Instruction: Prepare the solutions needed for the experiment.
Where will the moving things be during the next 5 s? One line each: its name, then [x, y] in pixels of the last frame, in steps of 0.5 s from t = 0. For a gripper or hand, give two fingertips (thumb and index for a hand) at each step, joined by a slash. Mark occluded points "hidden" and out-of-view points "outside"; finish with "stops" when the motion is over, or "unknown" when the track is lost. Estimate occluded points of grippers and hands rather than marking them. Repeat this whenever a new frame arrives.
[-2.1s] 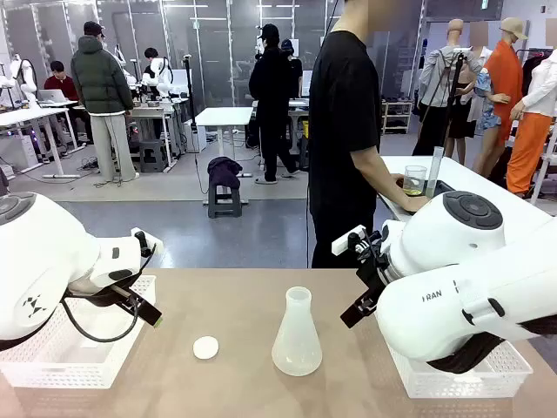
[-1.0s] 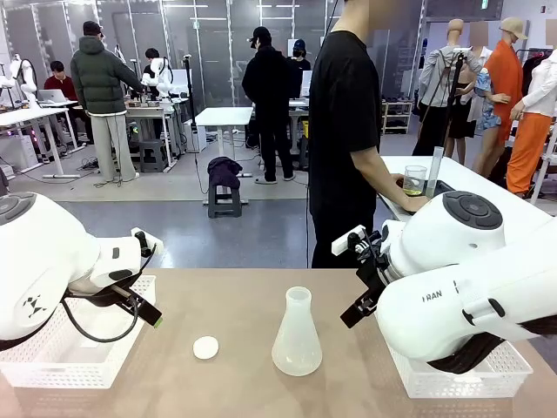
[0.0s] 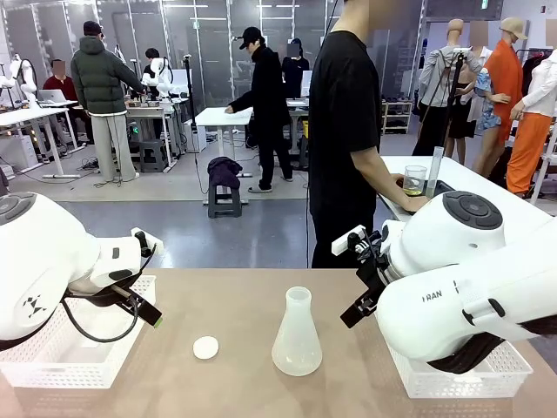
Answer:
translucent graduated cylinder: [433, 172] [433, 172] [433, 172] [428, 172] [416, 172] [404, 172] [343, 175] [282, 179] [234, 184] [224, 194] [227, 210]
clear measuring cup with handle: [415, 180] [415, 180] [415, 180] [414, 180] [412, 178] [409, 176] [372, 181] [336, 185] [296, 192] [289, 203] [294, 225]
hand on the left: [428, 198]/[437, 204] [428, 197]/[437, 203] [429, 192]/[437, 199] [427, 187]/[434, 194] [416, 184]/[422, 190] [405, 180]/[409, 187] [346, 185]/[347, 193] [286, 190]/[285, 199] [240, 195]/[237, 207] [232, 206]/[226, 220] [236, 224]/[229, 239]
hand on the right: [405, 177]/[412, 184] [405, 177]/[412, 184] [405, 176]/[412, 183] [404, 174]/[414, 181] [402, 171]/[415, 177] [399, 169]/[416, 173] [363, 175]/[382, 182] [326, 181]/[348, 192] [287, 188]/[309, 200] [279, 199]/[304, 213] [283, 222]/[311, 236]
robot's left gripper: [157, 323]/[128, 304] [144, 309]/[115, 291] [111, 302]/[91, 290] [89, 306]/[75, 304] [86, 307]/[75, 308] [48, 274]/[64, 306] [55, 260]/[73, 303] [81, 254]/[92, 300] stops
robot's right gripper: [377, 300]/[347, 322] [391, 285]/[360, 306] [429, 270]/[394, 282] [440, 261]/[404, 273] [419, 269]/[384, 280] [396, 279]/[369, 273] [436, 236]/[419, 260] [416, 227]/[422, 264] [415, 226]/[421, 262] [417, 221]/[441, 256] [423, 230]/[451, 256]

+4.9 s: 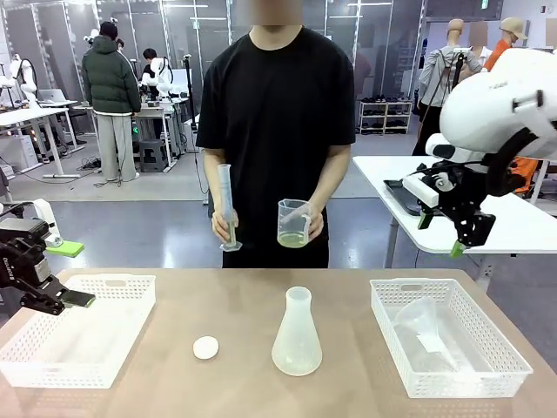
translucent plastic funnel: [423, 325] [423, 325] [423, 325] [423, 325] [423, 325] [423, 325] [419, 320] [416, 295] [414, 229] [415, 194] [397, 191]
translucent graduated cylinder: [228, 208] [224, 217] [220, 224] [220, 227] [220, 229] [217, 229] [204, 230] [206, 229] [217, 228] [223, 229] [222, 232]
clear measuring cup with handle: [294, 223] [293, 232] [293, 235] [293, 238] [293, 239] [294, 237] [293, 233] [292, 233] [292, 237] stops
hand on the left: [237, 222]/[230, 237] [234, 231]/[227, 246] [230, 237]/[223, 254] [230, 240]/[224, 256] [231, 241]/[225, 258] [228, 241]/[222, 258] [215, 242]/[210, 258] [218, 241]/[212, 258] [229, 237]/[223, 256] [234, 237]/[228, 256] [233, 239]/[227, 258]
hand on the right: [283, 220]/[311, 234] [281, 229]/[311, 242] [280, 232]/[311, 245] [279, 234]/[311, 247] [279, 235]/[312, 249] [281, 233]/[313, 246] [279, 229]/[313, 241] [278, 229]/[312, 241] [278, 233]/[313, 246] stops
robot's right gripper: [424, 228]/[452, 255] [420, 242]/[443, 266] [420, 273]/[442, 296] [413, 290]/[434, 313] [412, 305]/[430, 325] [416, 312]/[424, 321] [421, 316]/[422, 317] [420, 299]/[421, 301] [417, 232]/[418, 235] [419, 200]/[419, 202] [419, 201]/[420, 204]

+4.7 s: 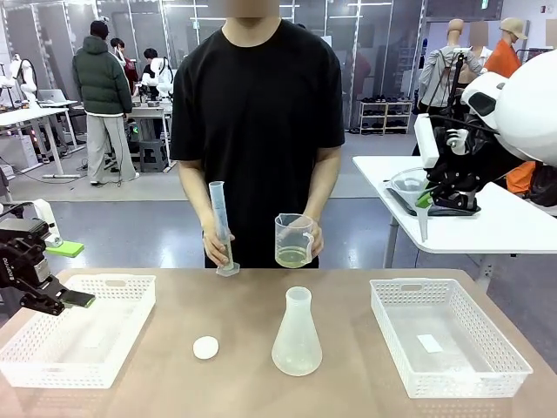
translucent plastic funnel: [416, 194] [384, 189] [345, 184] [300, 184] [294, 192] [300, 201] [300, 223] [299, 237] [300, 244] [299, 255] [298, 264]
hand on the right: [279, 235]/[314, 248] [282, 235]/[316, 248] [284, 235]/[318, 248] [284, 234]/[319, 246] [285, 232]/[322, 244] [286, 231]/[323, 244] [285, 231]/[322, 244] [283, 231]/[320, 245] [284, 232]/[321, 245] [284, 231]/[323, 241] [284, 231]/[326, 238]
robot's right gripper: [419, 201]/[420, 203] [418, 201]/[419, 203] [351, 192]/[352, 195] [304, 199]/[305, 203] [301, 206]/[302, 209] [308, 214]/[309, 218] [306, 235]/[307, 238] [304, 252]/[305, 256] [305, 257]/[305, 260] [303, 265]/[303, 268] [303, 277]/[304, 280]

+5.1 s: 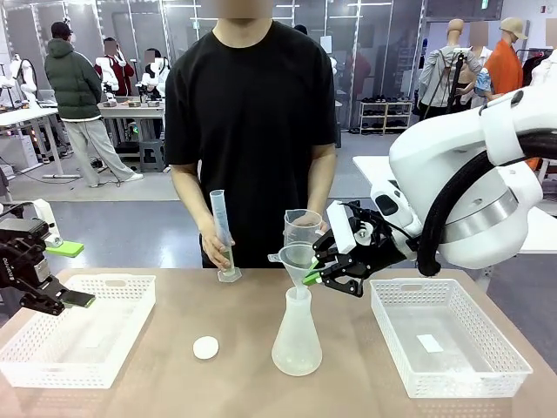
translucent plastic funnel: [298, 266] [296, 274] [293, 281] stops
translucent graduated cylinder: [224, 237] [223, 237] [222, 238] [221, 239] [221, 241] [223, 240] [225, 237] [233, 240] [240, 242] [241, 240] [242, 237]
clear measuring cup with handle: [303, 235] [305, 235] [306, 235] [307, 237] [308, 237] [317, 233] [333, 228] [342, 229] [344, 234] stops
hand on the left: [234, 243]/[230, 261] [233, 243]/[228, 262] [231, 244]/[226, 262] [231, 245]/[225, 261] [231, 247]/[224, 258] [228, 246]/[221, 255] [224, 242]/[219, 253] [228, 238]/[226, 253] [233, 233]/[230, 251] [234, 228]/[229, 247] [235, 224]/[229, 244]
hand on the right: [284, 232]/[326, 238] [285, 231]/[328, 237] [286, 231]/[329, 237] [287, 232]/[329, 239] [288, 232]/[330, 241] [298, 227]/[342, 240] [315, 222]/[360, 238] [323, 230]/[371, 231] [326, 243]/[367, 227] [326, 248]/[358, 226] [325, 247]/[352, 225]
robot's right gripper: [303, 276]/[304, 283] [302, 272]/[305, 288] [303, 272]/[305, 287] [302, 273]/[304, 287] [303, 254]/[306, 272] [340, 237]/[343, 254] [407, 247]/[406, 259] [441, 266]/[441, 270] [446, 271]/[447, 276] [437, 287]/[435, 283] [428, 275]/[429, 255]

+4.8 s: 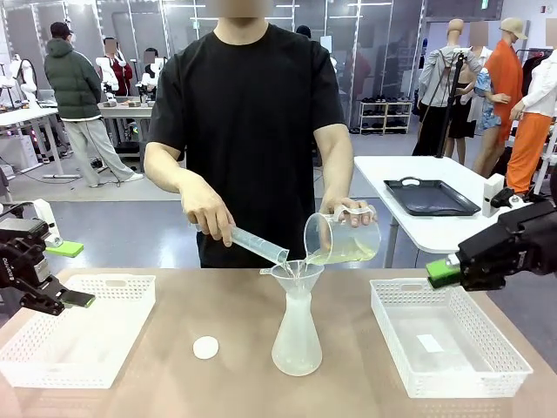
translucent graduated cylinder: [241, 239] [242, 236] [244, 233] [245, 230] [245, 229] [239, 226] [219, 222] [202, 226] [209, 226] [251, 220] [323, 206]
clear measuring cup with handle: [343, 237] [340, 237] [336, 236] [334, 236] [333, 237] [328, 230] [312, 228] [306, 226] [315, 221] [351, 224] [415, 230]
hand on the left: [234, 226]/[229, 246] [235, 222]/[229, 242] [237, 218]/[230, 238] [238, 215]/[230, 235] [238, 213]/[231, 233] [238, 223]/[235, 241] [226, 230]/[224, 246] [213, 232]/[209, 249] [218, 230]/[217, 248] [258, 224]/[261, 240] [332, 210]/[333, 224]
hand on the right: [326, 248]/[355, 226] [325, 246]/[346, 224] [325, 244]/[338, 222] [325, 243]/[333, 221] [325, 244]/[333, 221] [307, 231]/[352, 232] [290, 223]/[331, 241] [286, 221]/[324, 237] [294, 215]/[332, 231] [331, 217]/[369, 231] [393, 221]/[433, 231]
robot's right gripper: [430, 283]/[429, 272] [430, 276]/[434, 244] [434, 280]/[439, 240] [435, 279]/[439, 240] [435, 279]/[439, 240] [435, 279]/[439, 240] [435, 279]/[439, 240] [435, 279]/[439, 240] [428, 269]/[425, 233] [387, 240]/[365, 214] [363, 248]/[329, 232]

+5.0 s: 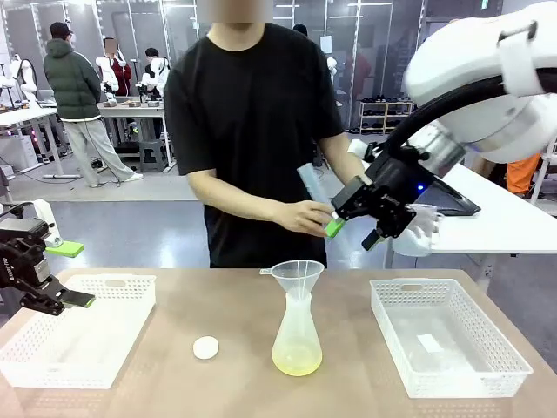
translucent plastic funnel: [297, 281] [297, 281] [297, 281] [297, 281] [297, 281] [297, 281] [297, 280] [298, 272] [301, 247] [351, 235] [433, 236]
translucent graduated cylinder: [323, 206] [361, 239] [399, 272] stops
clear measuring cup with handle: [415, 230] [426, 263] [436, 297] stops
hand on the left: [332, 210]/[333, 224] [364, 236]/[368, 253] [396, 263]/[403, 283] [382, 267]/[389, 284] [231, 240]/[225, 248] [193, 267]/[186, 275] [188, 268]/[181, 278] [194, 268]/[188, 278] [205, 267]/[199, 278] [210, 266]/[204, 276] [213, 263]/[207, 273]
hand on the right: [393, 221]/[433, 231] [402, 252]/[445, 257] [411, 282]/[457, 283] [412, 273]/[461, 276] [326, 259]/[335, 267] [309, 255]/[316, 265] [302, 250]/[309, 262] [307, 254]/[314, 265] [319, 262]/[326, 272] [325, 266]/[331, 275] [328, 266]/[334, 275]
robot's right gripper: [363, 248]/[329, 232] [350, 258]/[313, 247] [351, 267]/[313, 257] [345, 271]/[308, 262] [331, 284]/[300, 277] [320, 287]/[306, 283] [312, 286]/[309, 285] [315, 280]/[314, 280] [314, 252]/[313, 251] [340, 225]/[339, 225] [445, 242]/[444, 242]

